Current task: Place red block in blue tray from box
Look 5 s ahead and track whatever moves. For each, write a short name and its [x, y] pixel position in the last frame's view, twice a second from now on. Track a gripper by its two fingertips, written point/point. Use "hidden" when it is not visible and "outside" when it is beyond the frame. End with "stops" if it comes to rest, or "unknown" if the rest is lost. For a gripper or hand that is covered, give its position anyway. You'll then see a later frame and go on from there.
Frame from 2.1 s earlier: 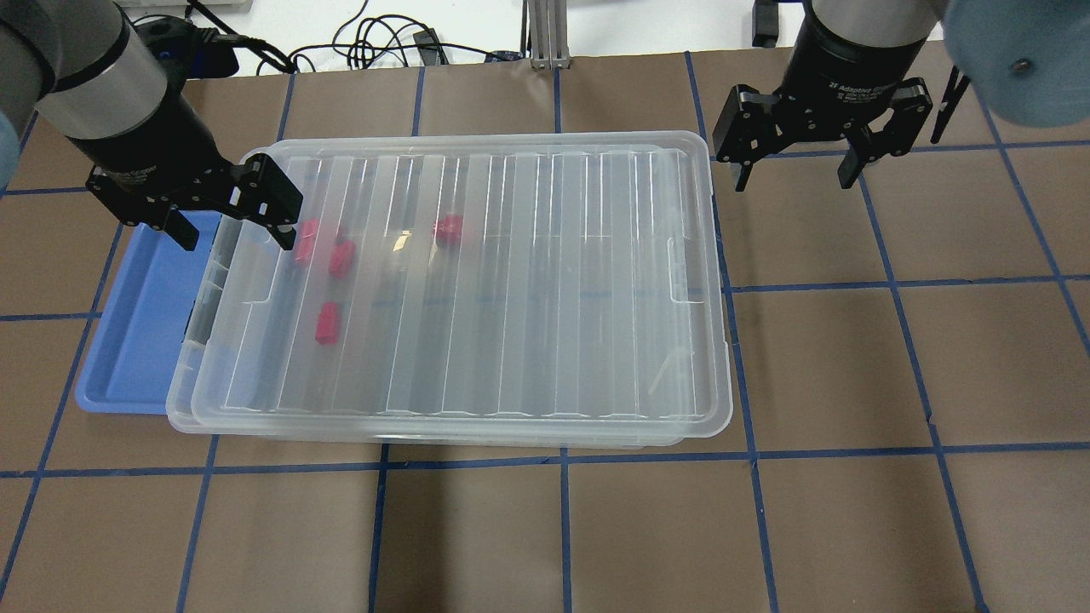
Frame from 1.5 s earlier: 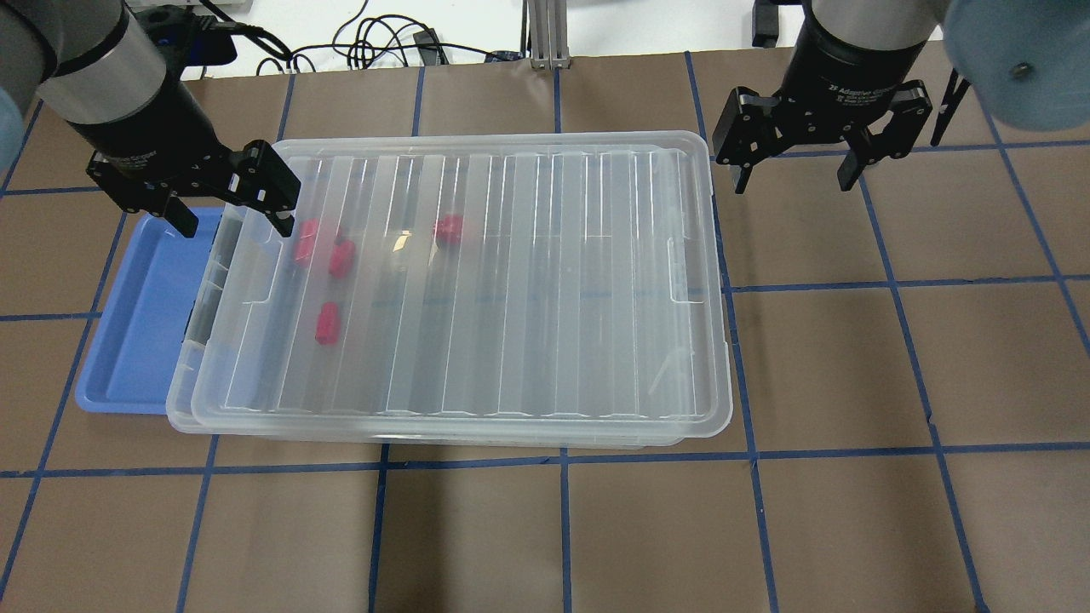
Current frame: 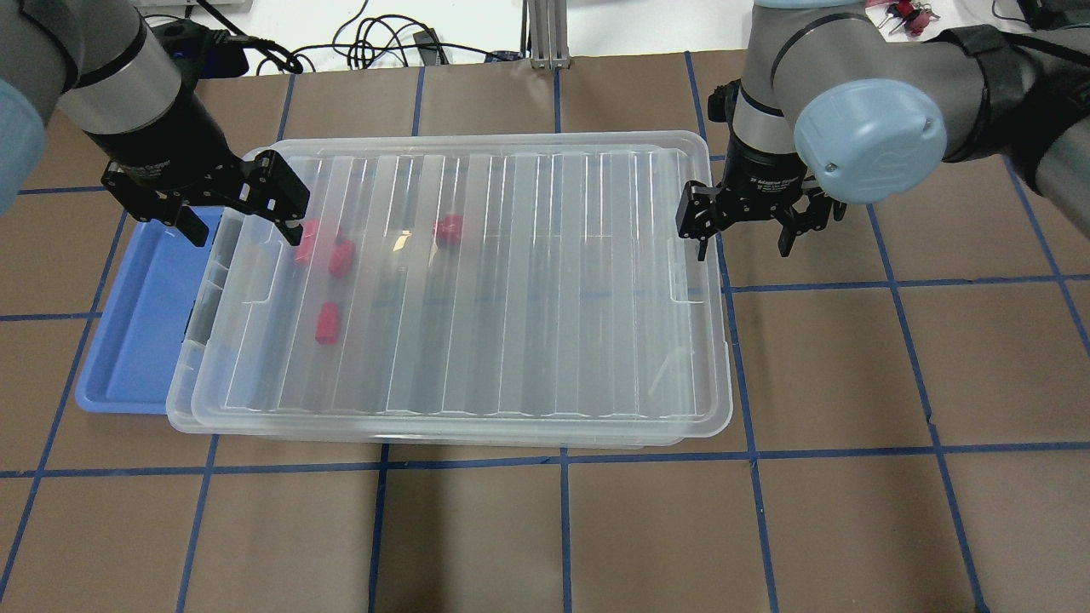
clear plastic lid: [473, 278] [481, 278] [488, 278] [505, 278] [549, 278] [594, 278] [617, 278] stops
robot's left gripper: [208, 237]/[294, 235] [208, 236]/[293, 235] [207, 236]/[293, 235] [207, 236]/[293, 235] [207, 236]/[292, 235] [208, 237]/[293, 236] [201, 232]/[282, 233] [214, 241]/[276, 243] [248, 276]/[302, 277] [273, 302]/[325, 302] [285, 313]/[335, 312]
robot's right gripper: [704, 252]/[780, 249] [704, 256]/[780, 253] [706, 258]/[781, 255] [730, 256]/[807, 250] [775, 251]/[853, 244] [823, 248]/[902, 237] [849, 247]/[930, 235] [858, 247]/[938, 235] [860, 245]/[941, 234] [824, 201]/[908, 196] [784, 162]/[876, 164]

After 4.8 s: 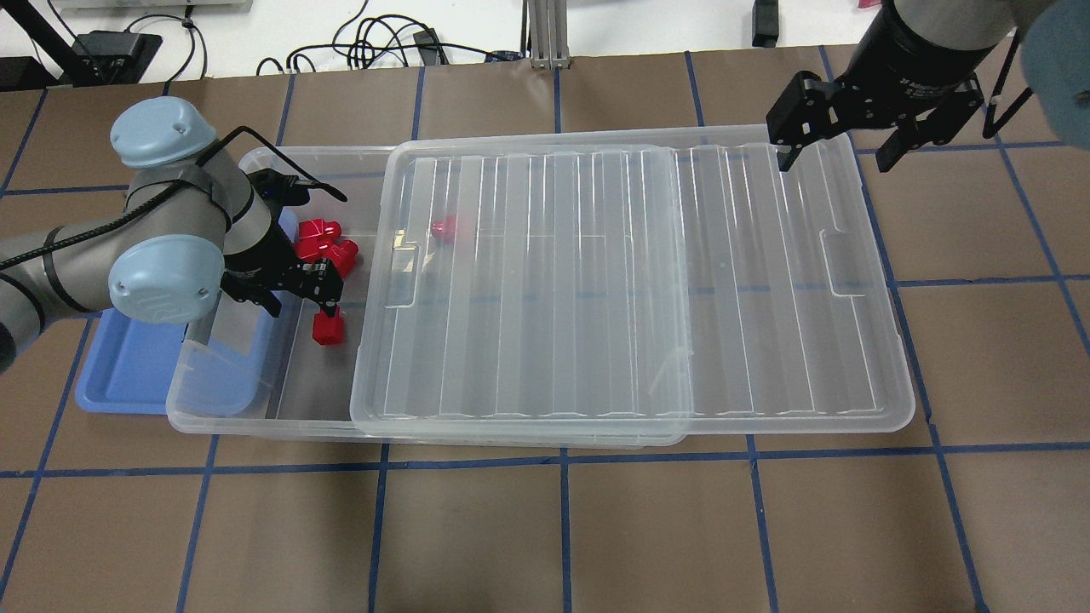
red block: [327, 324] [327, 324] [327, 324] [327, 324] [321, 315] [306, 292] [237, 230] [131, 217] [106, 244] [148, 277] [171, 292]
robot's left gripper: [282, 310]/[332, 310] [291, 318]/[340, 317] [298, 328]/[346, 326] [305, 333]/[351, 331] [317, 329]/[341, 328] [304, 299]/[326, 298] [248, 237]/[274, 235] [95, 208]/[124, 208] [103, 248]/[127, 250] [151, 284]/[171, 284] [168, 296]/[187, 295]
robot's right gripper: [791, 166]/[881, 166] [787, 165]/[882, 166] [788, 167]/[882, 168] [785, 169]/[880, 169] [786, 170]/[880, 170] [786, 171]/[881, 171] [787, 171]/[881, 171] [789, 169]/[883, 168] [865, 166]/[957, 161] [944, 221]/[1028, 211] [913, 269]/[989, 265]

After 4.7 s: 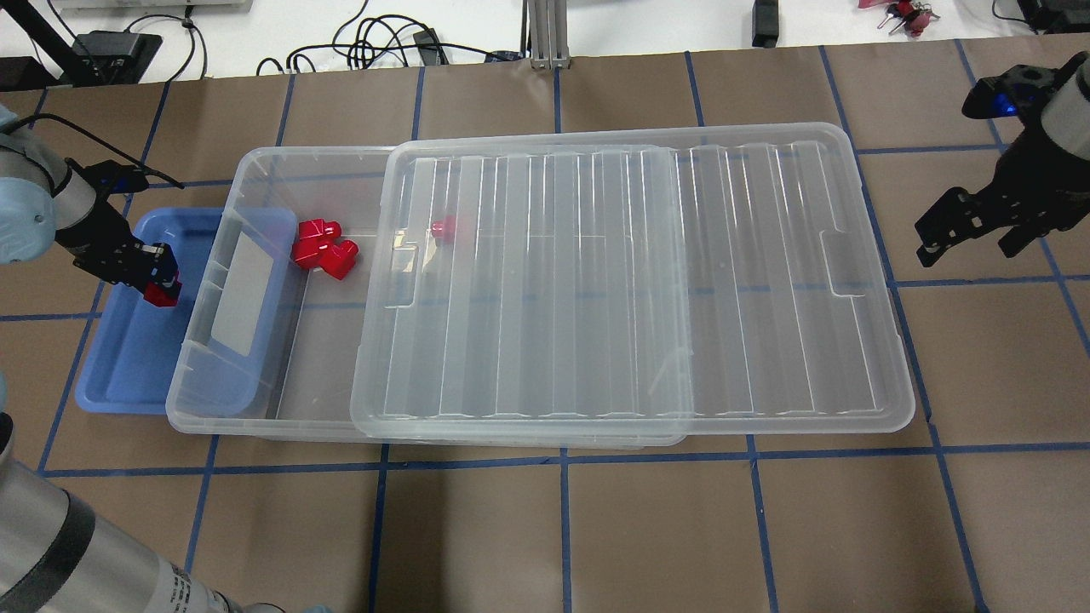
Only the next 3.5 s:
clear plastic lid: [625, 278] [625, 278] [602, 278] [582, 278] [507, 278] [462, 279] stops
robot's left gripper: [158, 293]/[178, 292] [170, 298]/[190, 296] [143, 286]/[185, 284] [77, 214]/[139, 212] [79, 160]/[159, 156] [184, 190]/[270, 183] [218, 243]/[306, 237] [216, 253]/[306, 250]
robot's right gripper: [932, 249]/[1011, 240] [904, 268]/[980, 267] [867, 267]/[942, 266] [813, 259]/[888, 260] [743, 248]/[816, 249] [712, 240]/[784, 241] [719, 186]/[800, 186] [708, 167]/[798, 166]

